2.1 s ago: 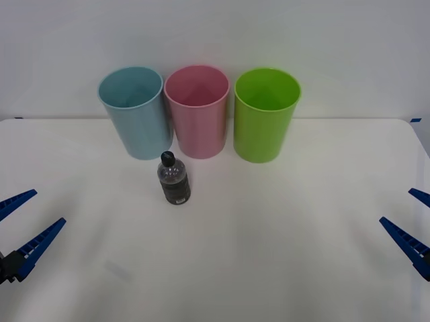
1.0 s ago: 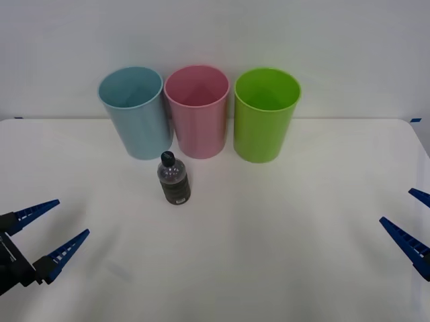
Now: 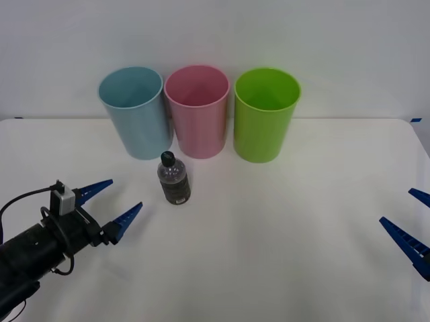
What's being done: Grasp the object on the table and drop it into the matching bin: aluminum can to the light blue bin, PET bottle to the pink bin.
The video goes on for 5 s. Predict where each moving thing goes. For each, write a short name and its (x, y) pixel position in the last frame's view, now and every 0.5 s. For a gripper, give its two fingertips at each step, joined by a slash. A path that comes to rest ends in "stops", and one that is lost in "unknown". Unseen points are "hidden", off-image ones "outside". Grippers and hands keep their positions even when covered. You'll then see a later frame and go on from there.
PET bottle with black cap: (174, 180) (174, 180) (174, 180) (174, 180) (173, 179) (167, 176) (146, 177) (111, 168) (105, 131) (114, 77) (136, 44)
robot's left gripper: (142, 204)/(115, 182) (163, 198)/(135, 177) (176, 193)/(149, 173) (188, 186)/(162, 167) (188, 183)/(166, 167) (178, 177)/(173, 173) (160, 176)/(154, 172) (121, 175)/(115, 171) (122, 134)/(116, 129) (132, 76)/(125, 72) (151, 44)/(143, 41)

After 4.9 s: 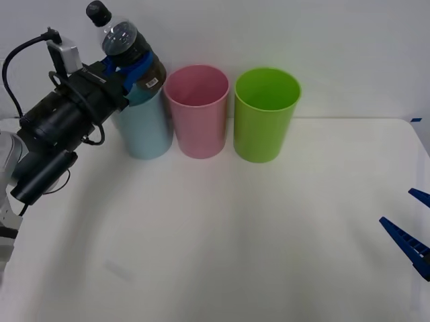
PET bottle with black cap: (129, 50) (156, 30) (172, 25) (179, 33) (188, 55) (195, 109) (198, 112) (201, 115) stops
robot's left gripper: (144, 51)/(137, 48) (168, 30)/(161, 28) (185, 28)/(178, 25) (191, 37)/(184, 34) (203, 42)/(182, 32) (207, 44)/(174, 29) (185, 52)/(155, 38) (157, 75)/(129, 59) (134, 125)/(108, 104) (115, 180)/(90, 154) (76, 225)/(49, 193)

